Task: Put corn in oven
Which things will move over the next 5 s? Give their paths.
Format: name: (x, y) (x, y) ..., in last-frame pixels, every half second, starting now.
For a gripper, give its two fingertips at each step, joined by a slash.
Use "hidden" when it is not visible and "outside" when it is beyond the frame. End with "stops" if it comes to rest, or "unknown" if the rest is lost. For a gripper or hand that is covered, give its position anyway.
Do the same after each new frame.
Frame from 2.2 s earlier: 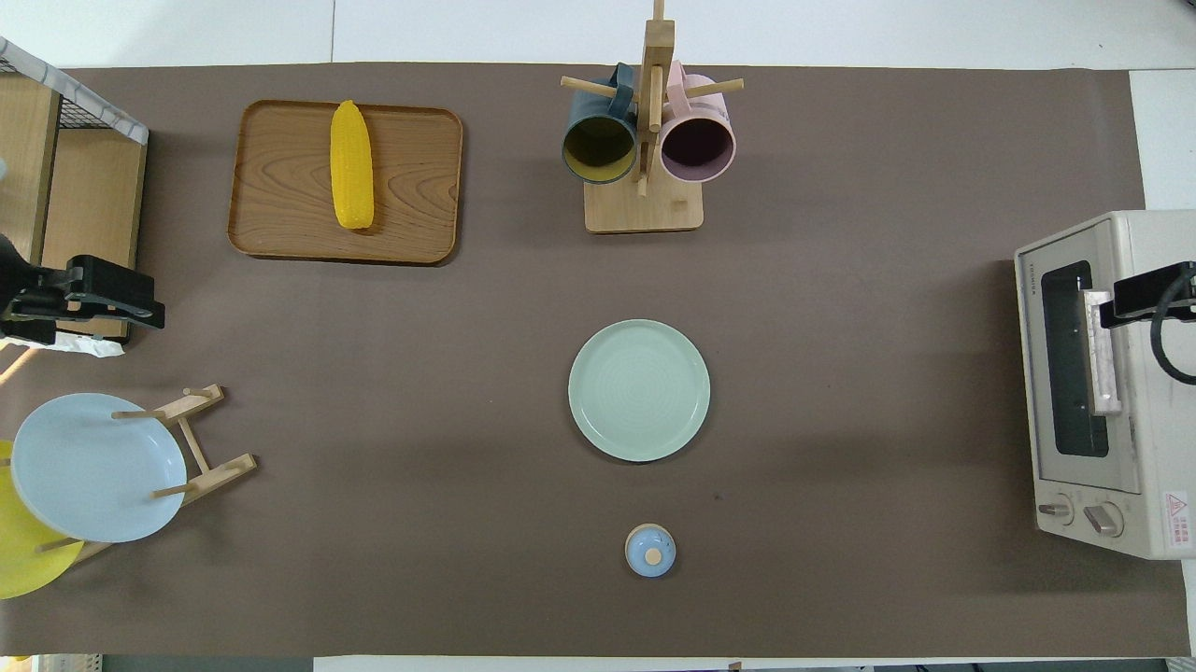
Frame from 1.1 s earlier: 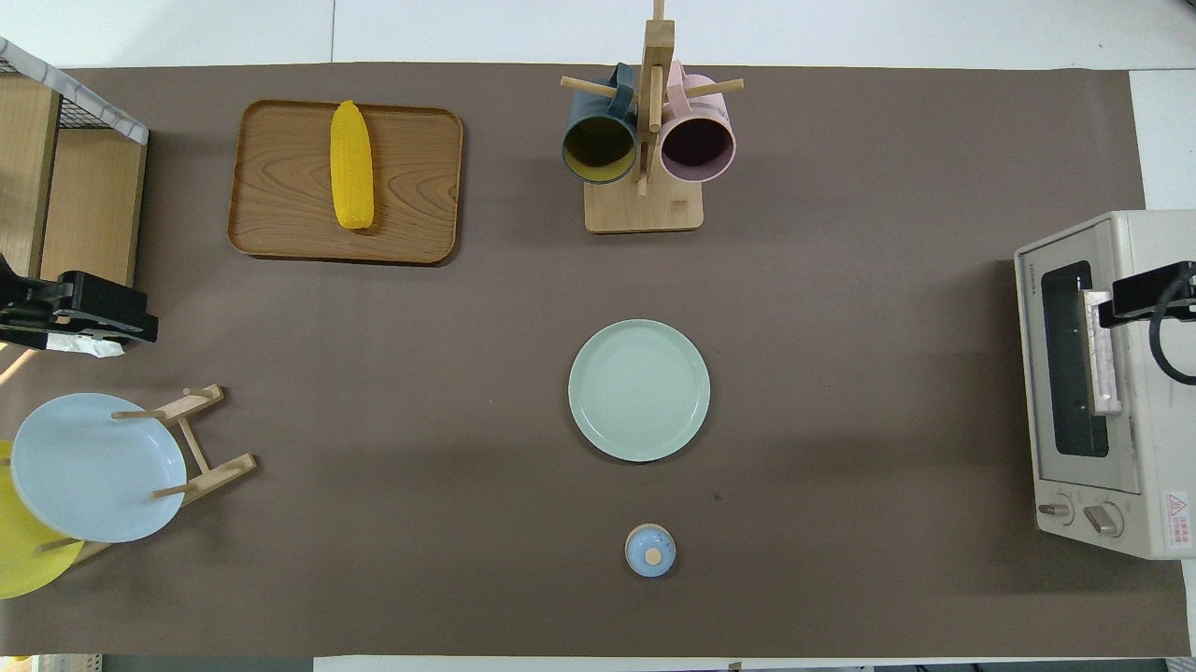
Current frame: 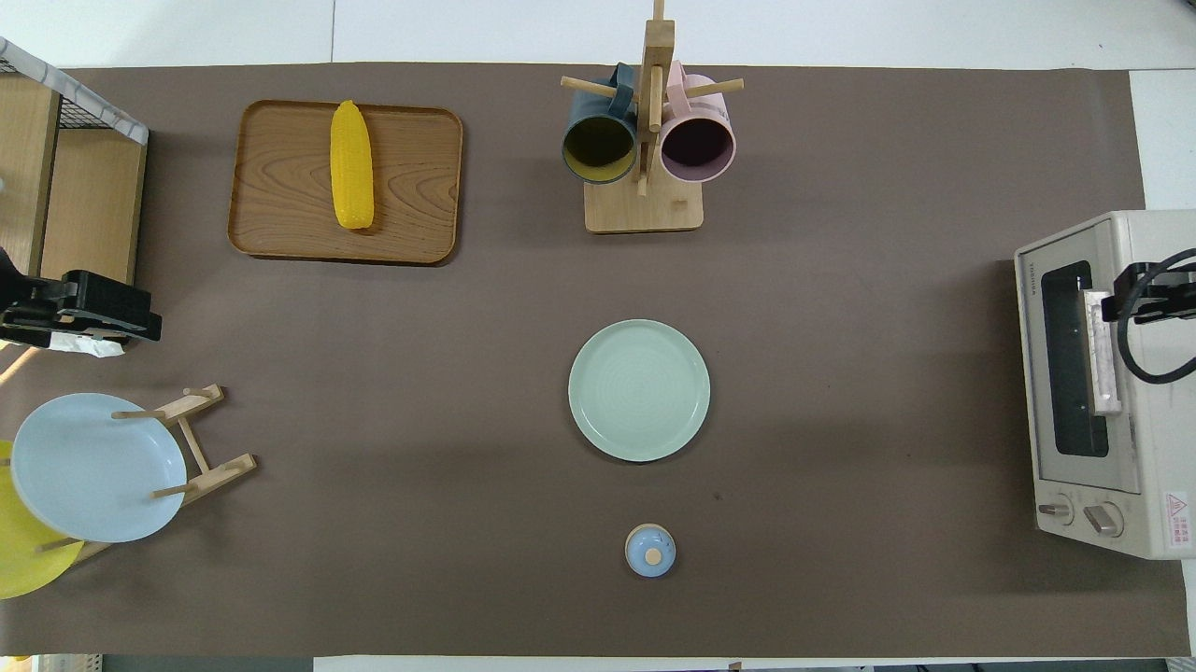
yellow corn cob: (351, 164) (351, 164) (351, 164) (351, 164) (351, 164) (342, 164) (343, 163) (349, 160) (355, 158) (453, 229) (590, 333)
toaster oven door with glass window: (1078, 355) (1078, 355) (1078, 355) (1078, 355) (1078, 355) (1063, 356) (1038, 358) (1011, 361) (985, 363) (975, 365) (972, 366)
robot's left gripper: (147, 325)/(42, 333) (154, 283)/(52, 291) (250, 228)/(166, 234) (328, 183)/(258, 185) (342, 160)/(276, 162) (359, 169)/(296, 170) (359, 166)/(303, 167) (364, 168)/(328, 168) (372, 162)/(335, 165) (480, 229)/(437, 236) (611, 332)/(571, 339)
robot's right gripper: (1137, 310)/(1109, 309) (1095, 331)/(1094, 331) (1101, 345)/(1100, 346) (1114, 350)/(1113, 350) (1112, 354)/(1111, 354) (1091, 346)/(1090, 346) (1030, 335)/(1029, 335) (949, 329)/(949, 329) (914, 332)/(913, 332) (896, 336)/(895, 336) (895, 336)/(894, 337)

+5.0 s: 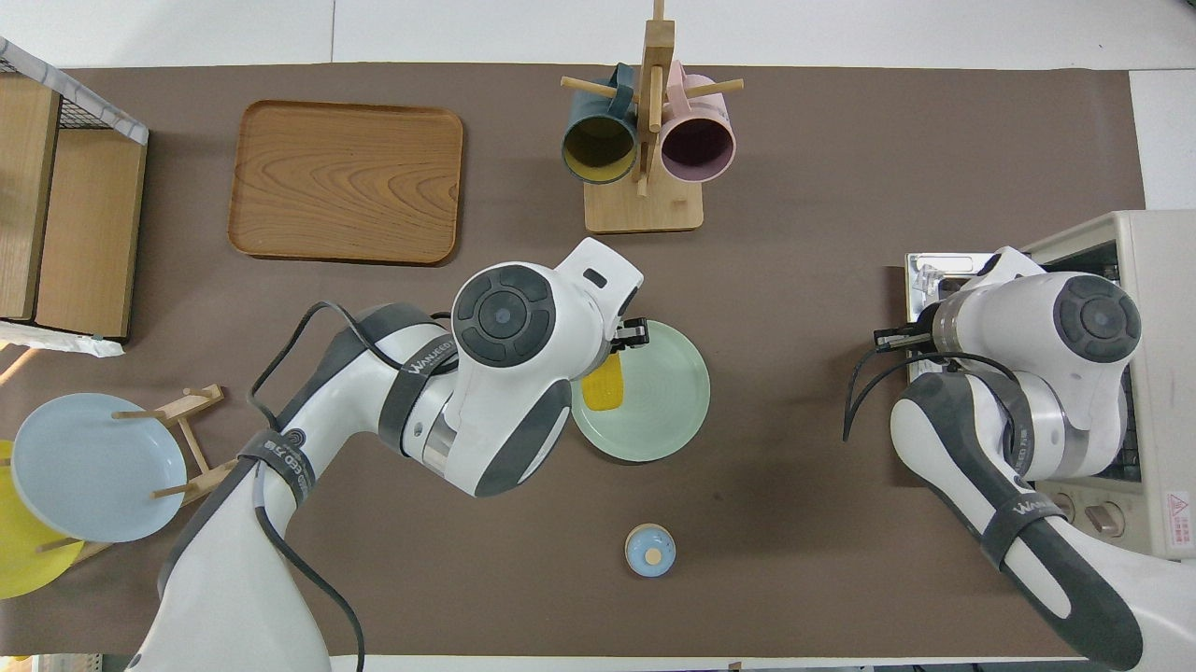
yellow corn cob: (600, 340) (634, 378) (637, 388) (635, 386) (637, 390) (637, 390) (637, 390) (637, 390) (637, 390) (637, 390) (653, 384)
robot's left gripper: (615, 335)/(575, 342) (651, 379)/(612, 383) (651, 389)/(613, 392) (653, 375)/(590, 382) (564, 306)/(494, 316) (352, 235)/(272, 246) (189, 292)/(93, 301) (160, 333)/(60, 342) stops
robot's right gripper: (895, 337)/(894, 337) (892, 340)/(891, 340) (885, 324)/(885, 324) (931, 304)/(900, 307) (952, 307)/(878, 313) (901, 299)/(822, 304) (731, 326)/(650, 328) (621, 369)/(548, 373) (597, 376)/(536, 379) (585, 388)/(548, 391) (579, 394)/(574, 395)

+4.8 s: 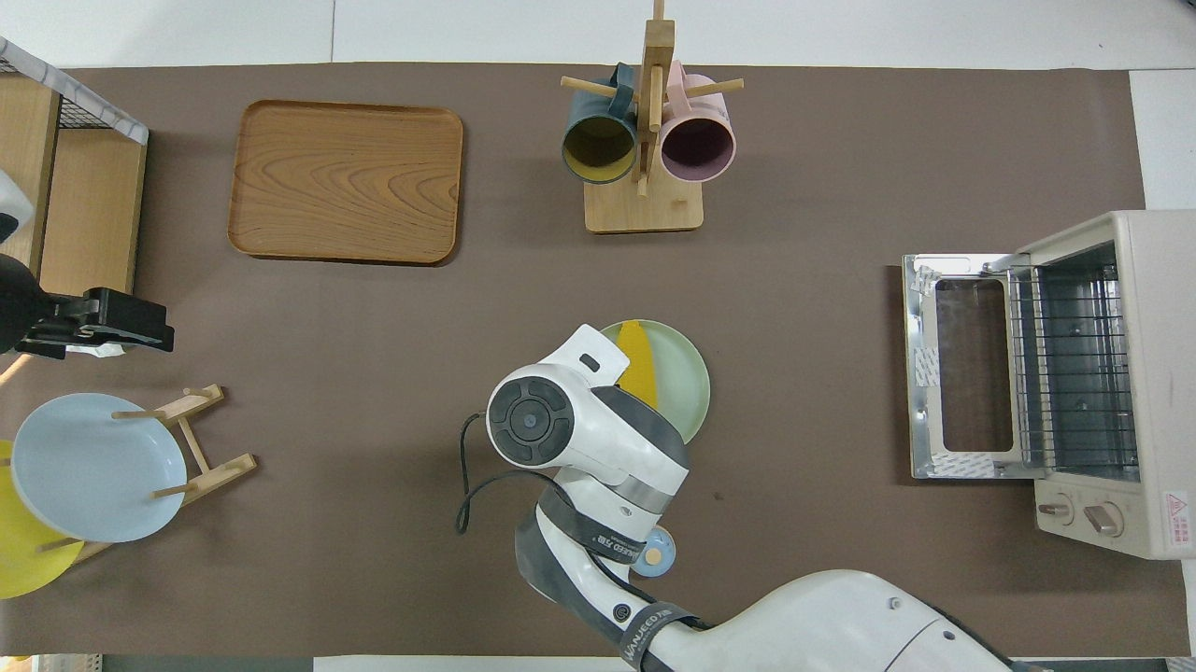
yellow corn cob: (637, 390) (686, 371) (779, 323) hidden hidden hidden hidden hidden hidden (1073, 353) (1073, 353)
pale green plate: (639, 390) (676, 373) (784, 325) (931, 312) hidden hidden hidden hidden hidden (1071, 353) (1071, 353)
robot's right gripper: (582, 393)/(560, 395) (605, 379)/(603, 379) (700, 335)/(698, 336) (846, 316)/(844, 317) (944, 319)/(942, 319) (991, 339)/(989, 339) (1000, 356)/(998, 357) (1012, 361)/(983, 364) (999, 345)/(963, 350) (883, 334)/(883, 334) (854, 350)/(853, 350)

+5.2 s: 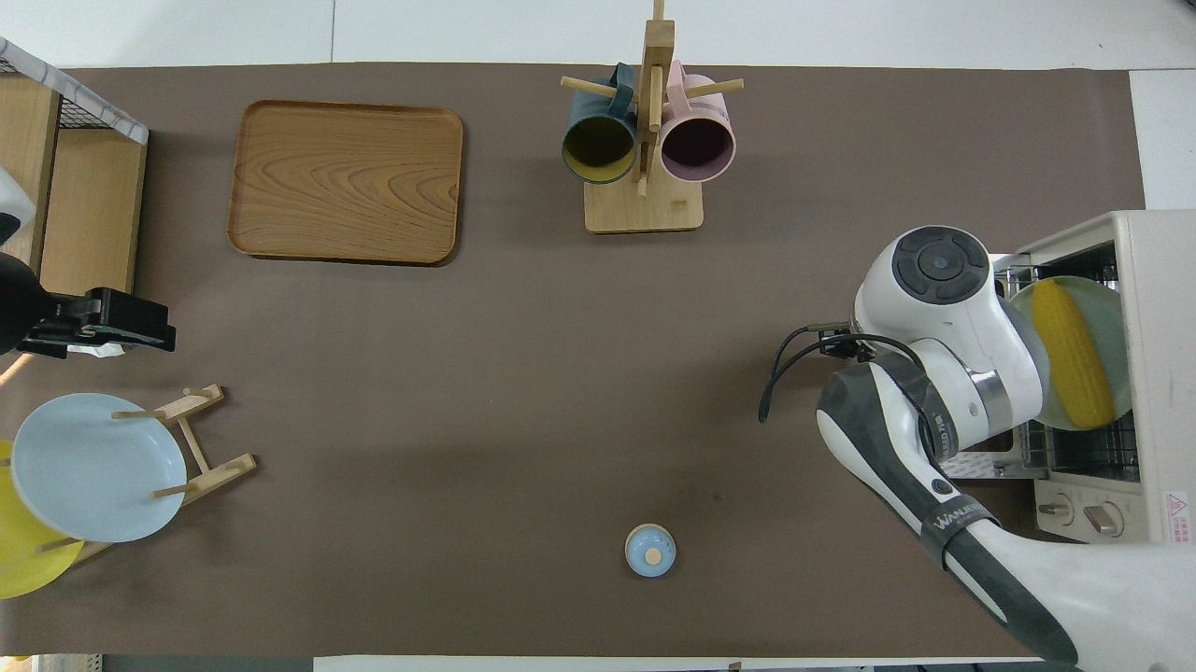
pale green plate: (1071, 353) (1071, 353) (1076, 352) hidden hidden hidden hidden hidden (1132, 349) stops
toaster oven door with glass window: (970, 366) (970, 366) (974, 365) hidden (1078, 355) stops
robot's right gripper: (862, 353)/(862, 353) (891, 360)/(890, 360) (899, 359)/(899, 359) (958, 349)/(957, 349) (1069, 344)/(1068, 344) (1087, 348)/(1086, 348) (1092, 356)/(1090, 357) (1122, 332)/(1048, 344) (1127, 338)/(1027, 340) (1141, 335)/(1039, 337) (1141, 332)/(1041, 333)

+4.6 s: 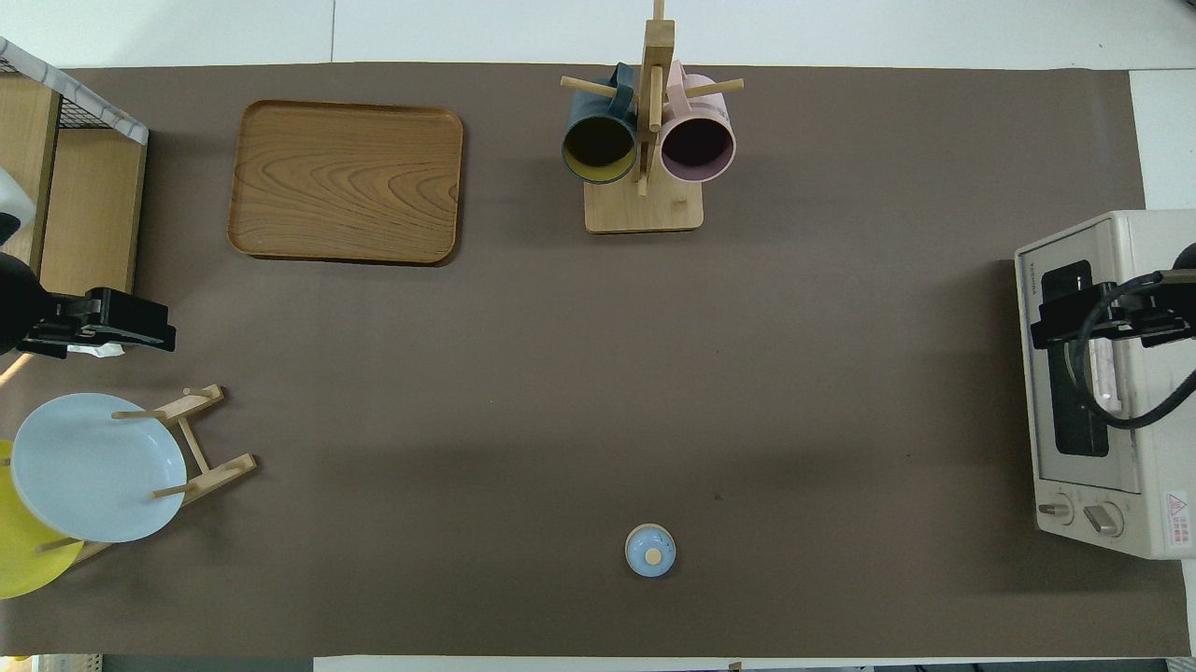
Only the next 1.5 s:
robot's right gripper: (1144, 335)/(1042, 337) (1143, 330)/(1043, 330) (1159, 326)/(1058, 324) (1163, 324)/(1062, 322)

